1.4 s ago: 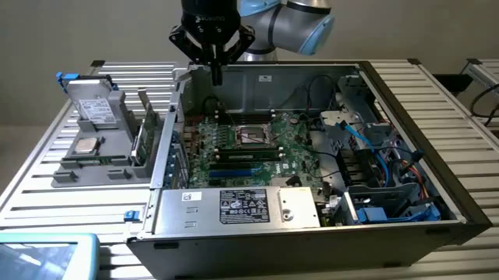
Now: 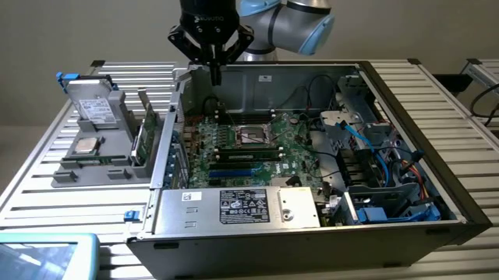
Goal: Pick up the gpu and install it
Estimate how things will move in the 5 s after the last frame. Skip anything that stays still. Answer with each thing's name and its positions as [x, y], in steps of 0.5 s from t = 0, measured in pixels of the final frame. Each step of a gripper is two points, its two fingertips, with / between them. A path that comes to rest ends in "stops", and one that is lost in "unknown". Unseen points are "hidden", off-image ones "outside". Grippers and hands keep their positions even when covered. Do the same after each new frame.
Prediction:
gripper: [217, 81]/[215, 81] [210, 81]/[209, 81] [198, 81]/[197, 81] [188, 81]/[187, 81] [178, 82]/[177, 82] [165, 84]/[164, 84] [153, 88]/[152, 88] [140, 90]/[139, 90] [129, 92]/[128, 92] [125, 91]/[125, 91] [125, 90]/[124, 90]

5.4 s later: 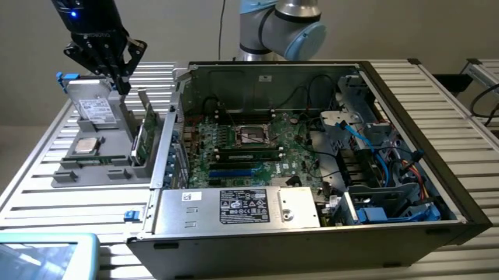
gripper: [125, 90]/[124, 90] [125, 90]/[124, 90] [125, 90]/[124, 90] [130, 90]/[119, 90] [132, 92]/[117, 92] [131, 94]/[116, 94] [132, 98]/[117, 98] [133, 102]/[118, 102] [136, 107]/[117, 107] [137, 112]/[118, 112] [138, 116]/[119, 116]

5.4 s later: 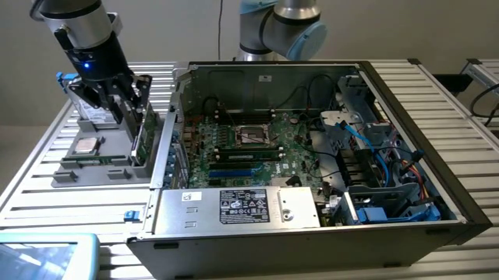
gripper: [139, 118]/[121, 119] [140, 121]/[122, 122] [141, 123]/[123, 124] [142, 124]/[124, 125] [143, 126]/[126, 127] [145, 128]/[127, 129] [145, 130]/[128, 131] [146, 130]/[129, 132] [148, 131]/[131, 133] [149, 134]/[133, 135] [150, 136]/[134, 137]

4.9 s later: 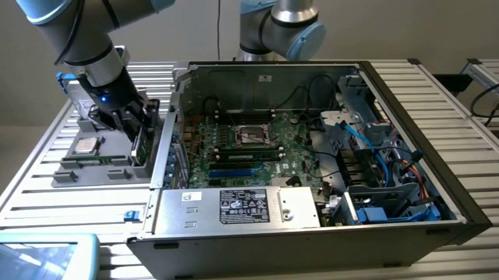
green graphics card: [144, 135] [144, 135] [144, 135] [144, 135] [144, 135] [144, 135] [144, 135] [142, 132] [139, 129] [137, 125] [135, 121]
gripper: [150, 136]/[134, 137] [151, 137]/[134, 138] [151, 137]/[135, 138] [151, 136]/[135, 137] [151, 136]/[135, 137] [151, 136]/[135, 137] [148, 137]/[139, 137] [147, 137]/[139, 137] [146, 133]/[138, 134] [143, 126]/[135, 127] [140, 118]/[131, 119]

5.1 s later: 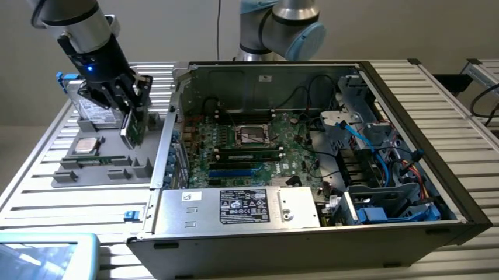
green graphics card: [134, 121] [131, 113] [127, 105] [123, 97] [119, 89] [123, 84] [128, 80] [133, 75] [140, 71] [152, 69] [165, 68]
gripper: [139, 117]/[131, 118] [136, 109]/[127, 109] [133, 100]/[123, 101] [128, 91]/[119, 92] [124, 82]/[114, 83] [122, 75]/[112, 75] [126, 69]/[116, 69] [133, 66]/[122, 66] [145, 65]/[135, 65] [158, 64]/[147, 64] [171, 63]/[160, 63]

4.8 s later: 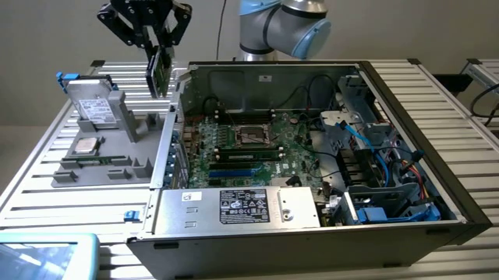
green graphics card: [160, 68] [172, 68] [183, 68] [193, 70] [203, 72] [210, 75] [217, 78] [231, 81] [244, 83] [256, 85] [264, 86]
gripper: [165, 63]/[155, 63] [178, 62]/[167, 62] [190, 62]/[179, 62] [199, 63]/[188, 63] [208, 64]/[198, 64] [214, 67]/[203, 67] [222, 70]/[211, 70] [234, 74]/[224, 73] [247, 78]/[237, 78] [258, 81]/[248, 81] [270, 83]/[260, 83]

